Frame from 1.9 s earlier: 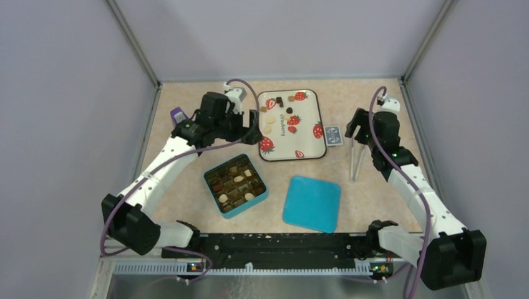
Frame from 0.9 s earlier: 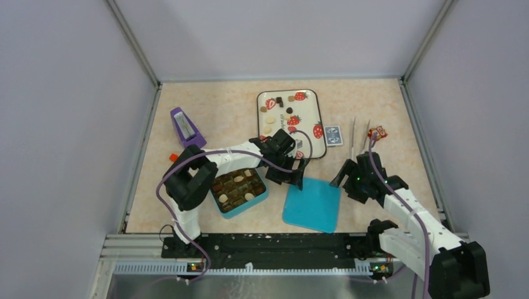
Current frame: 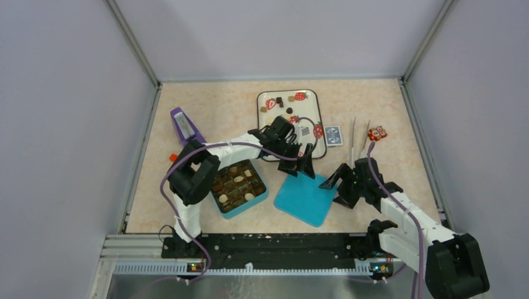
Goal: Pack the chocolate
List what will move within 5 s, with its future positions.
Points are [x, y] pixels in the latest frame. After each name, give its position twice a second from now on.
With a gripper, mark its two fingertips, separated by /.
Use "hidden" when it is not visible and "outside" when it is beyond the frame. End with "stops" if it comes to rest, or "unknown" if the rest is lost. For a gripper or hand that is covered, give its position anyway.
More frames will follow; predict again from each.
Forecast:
blue square lid: [306, 197] [303, 196] [303, 196] [305, 197] [304, 197] [301, 196] [302, 197] [301, 194] stops
robot's left gripper: [298, 175]/[315, 176] [289, 165]/[307, 167] [280, 176]/[298, 179] [288, 184]/[306, 186] [292, 179]/[307, 177] [286, 168]/[303, 169] [278, 187]/[296, 190] [279, 190]/[297, 192] [291, 177]/[304, 175] [275, 174]/[294, 174] [280, 180]/[298, 181]
robot's right gripper: [321, 186]/[333, 199] [319, 184]/[331, 197] [326, 187]/[340, 199] [323, 187]/[336, 199] [320, 182]/[331, 194] [319, 182]/[331, 194] [324, 195]/[338, 206] [313, 194]/[326, 206] [308, 189]/[319, 201] [315, 187]/[328, 198] [314, 184]/[327, 195]

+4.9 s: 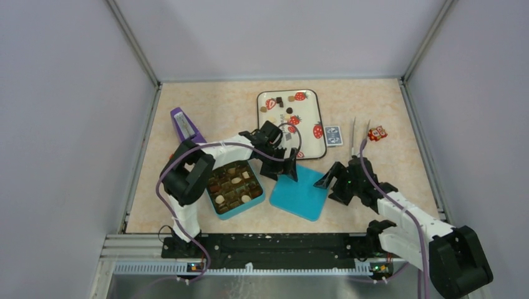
blue square lid: [299, 192] [297, 192] [297, 189] [304, 181] [309, 178] [310, 178] [305, 168] [275, 155] [259, 162] [255, 165] [251, 170]
robot's left gripper: [278, 180]/[297, 180] [279, 179]/[297, 178] [278, 178]/[296, 177] [278, 178]/[296, 177] [291, 182]/[306, 181] [287, 177]/[303, 177] [233, 137]/[254, 134] [186, 167]/[205, 153] [201, 180]/[217, 165] [212, 176]/[225, 160] [207, 158]/[221, 143]
robot's right gripper: [316, 185]/[329, 195] [313, 183]/[323, 194] [313, 181]/[323, 190] [313, 165]/[320, 172] [307, 169]/[311, 173] [316, 177]/[317, 178] [314, 162]/[315, 163] [284, 147]/[285, 148] [264, 154]/[265, 155] [262, 156]/[262, 156] [257, 164]/[258, 165]

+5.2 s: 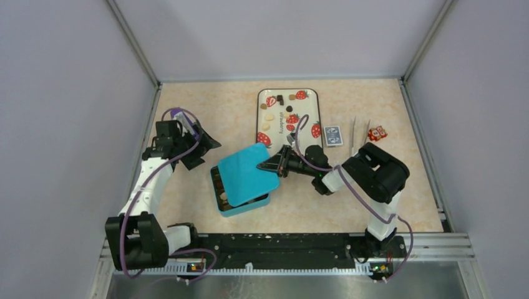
blue square lid: [248, 174] [243, 177] [239, 179] [239, 180] [240, 180] stops
robot's left gripper: [205, 160]/[219, 144] [204, 164]/[219, 150] [207, 179]/[222, 165] [210, 184]/[222, 173] [212, 183]/[221, 175] [213, 180]/[219, 174] [214, 180]/[220, 173] [215, 179]/[221, 173] [215, 181]/[222, 173] [214, 183]/[222, 175] [211, 184]/[219, 177]
robot's right gripper: [257, 166]/[257, 166] [252, 168]/[252, 169] [247, 171]/[247, 172] [247, 172]/[247, 172] [247, 173]/[247, 174] [246, 173]/[248, 175] [249, 174]/[253, 178] [256, 175]/[261, 178] [264, 174]/[270, 177] [264, 176]/[272, 178] [261, 167]/[270, 166]

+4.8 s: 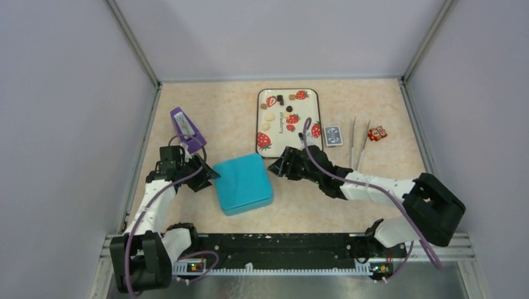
robot's left gripper: [211, 183]/[219, 175] [211, 186]/[220, 178] [211, 186]/[219, 178] [219, 170]/[228, 165] [222, 186]/[231, 180] [226, 194]/[236, 190] [225, 172]/[238, 169] [214, 167]/[226, 162] [219, 166]/[230, 162] [213, 142]/[226, 137] [195, 142]/[210, 135]
robot's right gripper: [269, 167]/[278, 169] [255, 192]/[261, 190] [253, 194]/[258, 191] [248, 182]/[254, 180] [256, 185]/[263, 183] [254, 174]/[262, 171] [256, 175]/[264, 172] [256, 154]/[259, 154] [254, 159]/[255, 159] [256, 144]/[257, 144] [256, 148]/[257, 147]

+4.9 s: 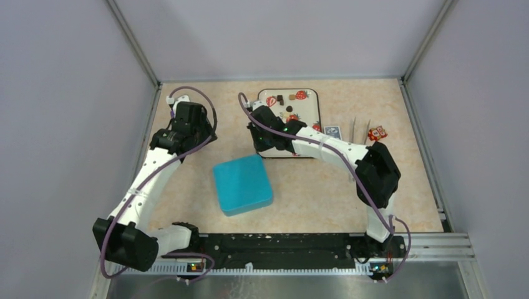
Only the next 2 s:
robot's left gripper: [197, 142]/[212, 135] [197, 147]/[211, 139] [195, 147]/[211, 139] [191, 136]/[213, 127] [199, 135]/[221, 126]
robot's right gripper: [255, 146]/[257, 145] [255, 158]/[256, 157] [257, 159]/[259, 158] [292, 100]/[316, 99] [334, 137]/[358, 140]

